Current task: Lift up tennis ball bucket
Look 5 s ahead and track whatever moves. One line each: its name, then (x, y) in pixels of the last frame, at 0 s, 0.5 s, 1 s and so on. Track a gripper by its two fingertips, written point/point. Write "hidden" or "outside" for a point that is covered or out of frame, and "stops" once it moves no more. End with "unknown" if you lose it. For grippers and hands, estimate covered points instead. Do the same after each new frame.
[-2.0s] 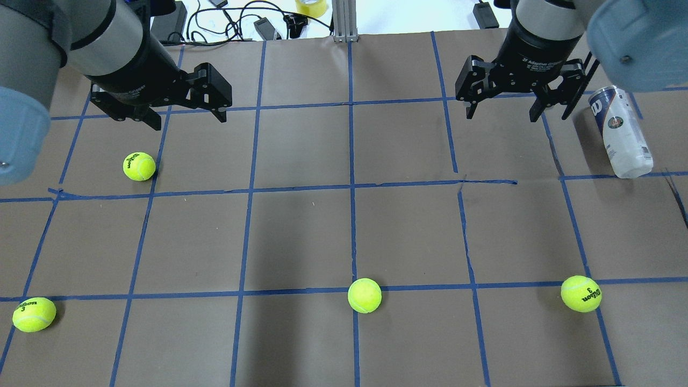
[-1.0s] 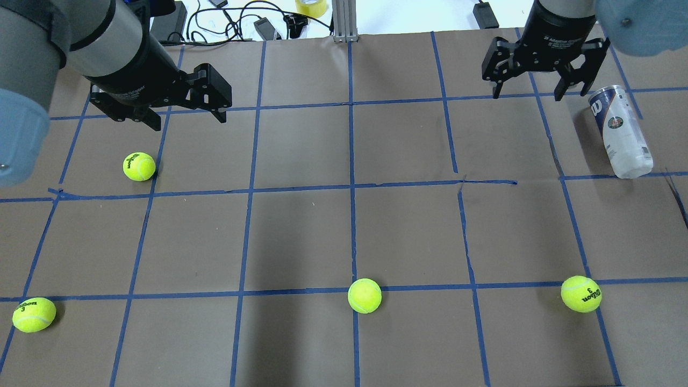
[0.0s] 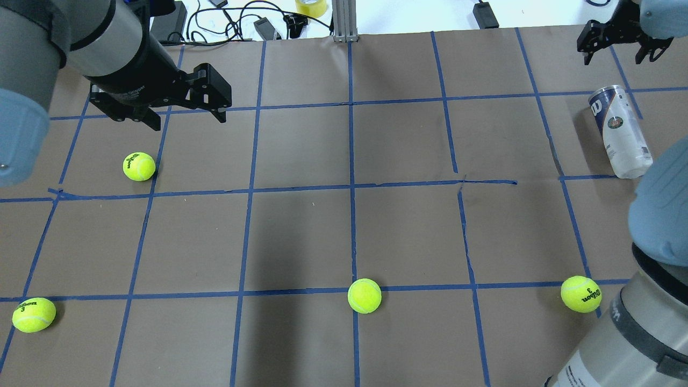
white and blue tennis ball can: (620, 131) (620, 131) (620, 132) (620, 132) (619, 132) (605, 120) (587, 106) (561, 92) (512, 84) (478, 91) (443, 99)
robot's right gripper: (589, 61)/(636, 60) (604, 83)/(648, 78) (603, 101)/(643, 96) (592, 106)/(630, 103) (590, 106)/(624, 102) (593, 101)/(622, 97) (569, 83)/(596, 73) (511, 74)/(532, 57) (456, 81)/(468, 57) (431, 105)/(430, 77) (402, 119)/(396, 91)

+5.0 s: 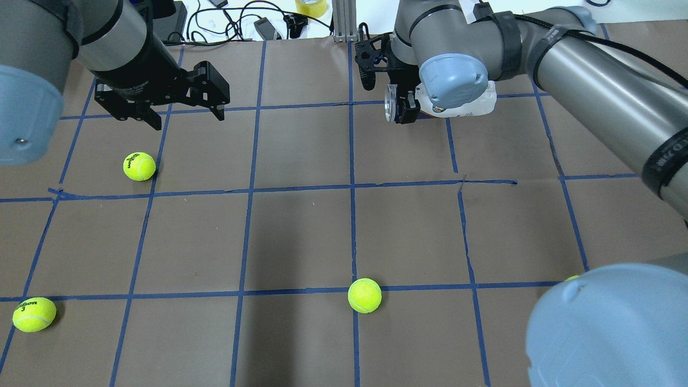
white and blue tennis ball can: (441, 100) (393, 128) (365, 148) (350, 160) (336, 173) (332, 175) stops
robot's left gripper: (163, 125)/(219, 116) (157, 126)/(215, 117) (160, 127)/(217, 118) (158, 127)/(215, 118) (157, 127)/(214, 118) (153, 127)/(211, 118) (153, 126)/(211, 116) (139, 145)/(195, 133) (178, 174)/(224, 162) (236, 167)/(270, 152) (261, 162)/(287, 145)
robot's right gripper: (399, 121)/(393, 93) (351, 144)/(348, 116) (323, 158)/(325, 130) (309, 170)/(312, 142) (296, 182)/(298, 155) (295, 182)/(299, 148) (328, 140)/(336, 106) (393, 98)/(409, 66) (459, 70)/(486, 43) (492, 65)/(531, 48) (513, 60)/(560, 47)

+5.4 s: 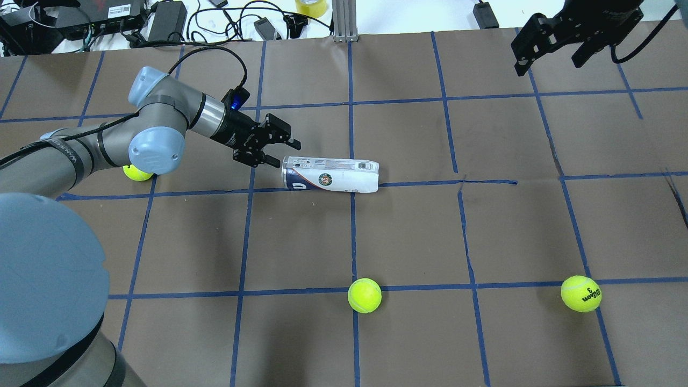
white and blue tennis ball can: (330, 175) (335, 175) (334, 170) (321, 147) (308, 125) (297, 118) (301, 115) (305, 114) stops
robot's left gripper: (279, 163)/(299, 145) (298, 161)/(308, 152) (302, 147)/(304, 145) (303, 121)/(305, 119) (293, 88)/(295, 86) (297, 84)/(300, 83) (311, 85)/(313, 85) (314, 85)/(316, 86) (315, 89)/(319, 89) (293, 82)/(324, 84) (275, 59)/(323, 62)
robot's right gripper: (520, 71)/(573, 63) (520, 73)/(578, 67) (473, 82)/(533, 79) (446, 101)/(504, 99) (455, 106)/(513, 102) stops

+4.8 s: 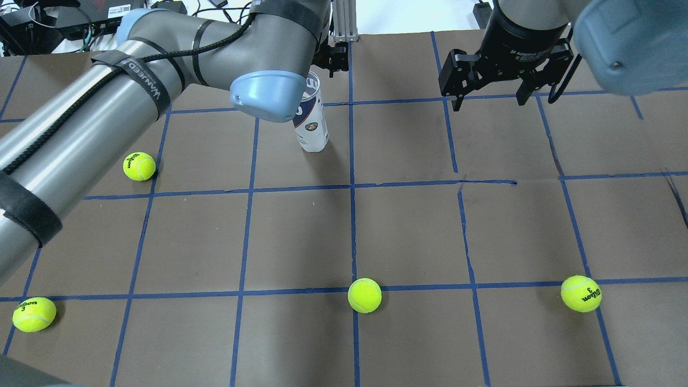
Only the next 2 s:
robot's left gripper: (282, 69)/(327, 72) (259, 71)/(313, 75) (173, 102)/(236, 101) (144, 117)/(206, 108) (152, 116)/(210, 105)

